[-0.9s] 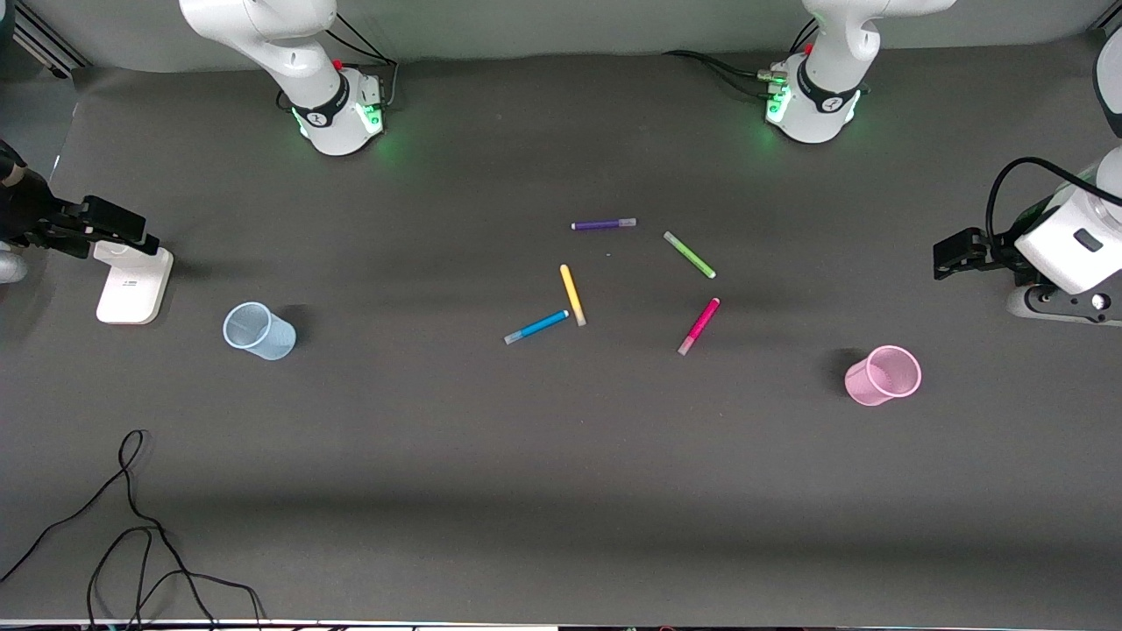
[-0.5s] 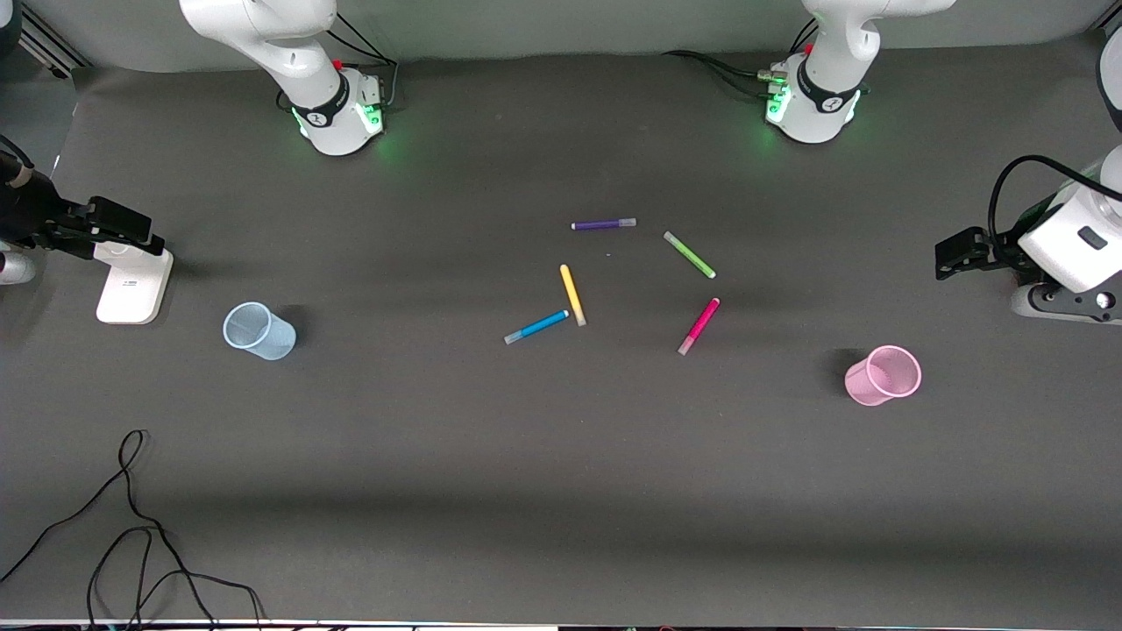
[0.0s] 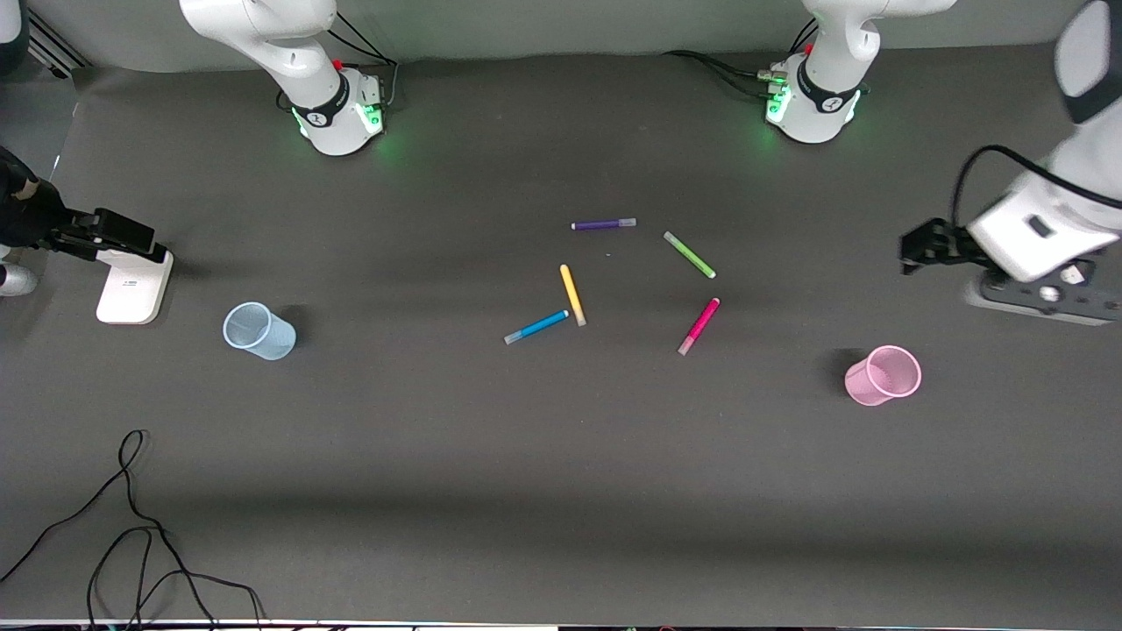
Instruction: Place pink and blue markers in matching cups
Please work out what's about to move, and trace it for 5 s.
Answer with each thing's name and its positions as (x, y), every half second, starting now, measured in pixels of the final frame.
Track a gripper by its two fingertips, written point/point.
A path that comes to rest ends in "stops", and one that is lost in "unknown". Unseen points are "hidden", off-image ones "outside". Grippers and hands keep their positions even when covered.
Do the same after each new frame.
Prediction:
blue marker: (536, 326) (536, 326) (536, 326) (536, 326) (536, 326) (536, 326) (536, 326) (536, 326) (536, 326) (531, 327) (508, 331)
pink marker: (699, 326) (699, 326) (699, 326) (699, 326) (699, 326) (699, 326) (699, 326) (703, 328) (708, 331) (775, 334) (873, 335)
robot's left gripper: (910, 269)/(984, 281) (792, 236)/(858, 266) (738, 239)/(795, 272) (712, 261)/(759, 290) (704, 272)/(745, 299) (702, 290)/(739, 317) (701, 299)/(737, 325) (705, 308)/(722, 319) (710, 312)/(718, 317) (750, 323)/(760, 327) (868, 308)/(880, 310)
robot's right gripper: (100, 255)/(163, 256) (171, 275)/(230, 287) (257, 284)/(304, 315) (381, 326)/(411, 371) (420, 353)/(438, 402) (486, 349)/(498, 395) (495, 334)/(507, 377) (512, 317)/(523, 357) (516, 316)/(526, 348) (521, 323)/(524, 333) (497, 331)/(499, 341)

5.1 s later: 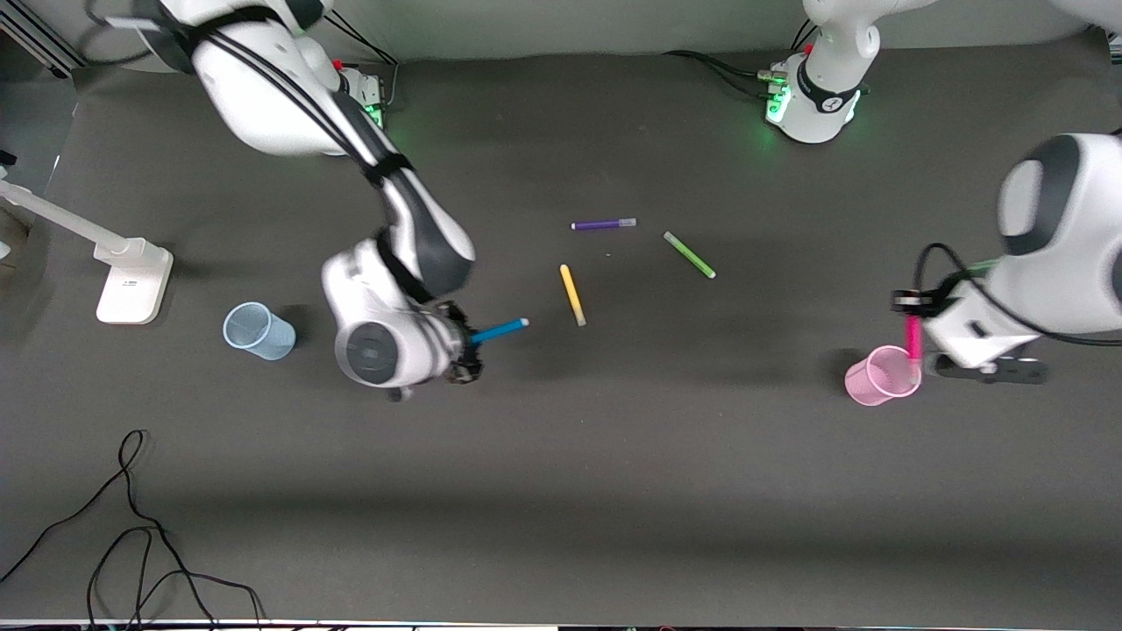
blue marker: (491, 333) (338, 321) (227, 333) hidden hidden hidden hidden (252, 335) stops
pink marker: (913, 333) (943, 324) (914, 326) (902, 334) (891, 341) (884, 365) stops
robot's left gripper: (902, 309)/(914, 310) (934, 297)/(946, 297) (909, 301)/(919, 300) (888, 310)/(898, 309) (886, 320)/(896, 319) (887, 334)/(931, 330) (921, 338)/(981, 333) (941, 311)/(1008, 308) (948, 285)/(1020, 282) (953, 273)/(1027, 272) (943, 271)/(1016, 271)
robot's right gripper: (475, 334)/(478, 344) (314, 325)/(320, 335) (194, 337)/(198, 348) (200, 341)/(204, 351) (196, 335)/(199, 345) (197, 335)/(200, 346) (191, 322)/(205, 365) (91, 293)/(124, 344) (42, 267)/(85, 311) (36, 256)/(89, 285) (80, 257)/(143, 266)

